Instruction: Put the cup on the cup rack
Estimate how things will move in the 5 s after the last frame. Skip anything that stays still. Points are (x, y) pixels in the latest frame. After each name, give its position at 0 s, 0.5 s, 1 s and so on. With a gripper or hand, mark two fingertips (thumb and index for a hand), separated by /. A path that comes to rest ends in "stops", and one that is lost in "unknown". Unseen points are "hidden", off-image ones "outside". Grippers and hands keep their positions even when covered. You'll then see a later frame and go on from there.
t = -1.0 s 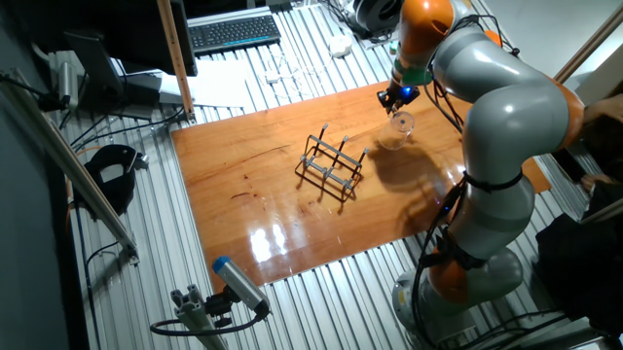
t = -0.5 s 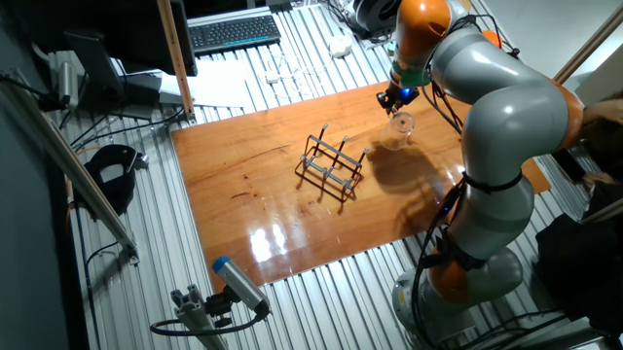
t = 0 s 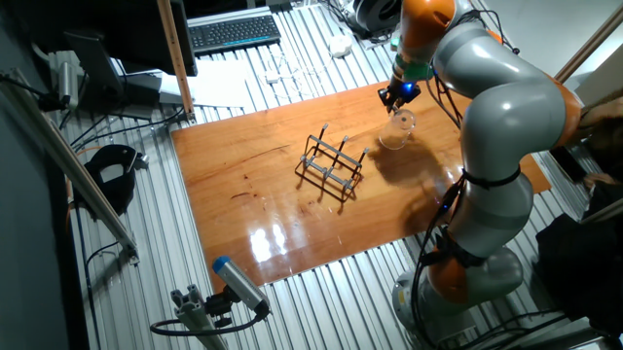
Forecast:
clear plastic cup: (397, 129) (398, 129) (398, 129) (399, 128) (392, 125) (379, 128) (371, 135) (368, 142) (367, 147) (367, 150) (367, 153)
human hand on the left: outside outside outside outside (548, 146)/(540, 145) (547, 146)/(540, 146) (582, 151)/(580, 160) (604, 156)/(608, 170) stops
gripper: (388, 110)/(394, 109) (389, 109)/(394, 109) (389, 109)/(395, 109) (389, 110)/(394, 109) (385, 107)/(390, 107) (370, 107)/(376, 107) (366, 117)/(371, 117) (362, 123)/(367, 123) (360, 128)/(365, 128) stops

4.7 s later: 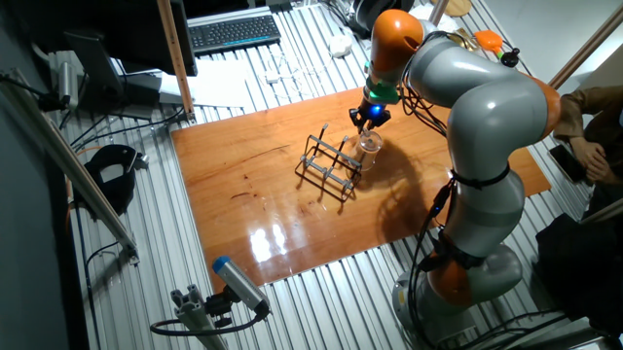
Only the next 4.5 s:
clear plastic cup: (367, 151) (367, 154) (367, 156) (367, 156) (366, 157) (366, 158) (363, 161) stops

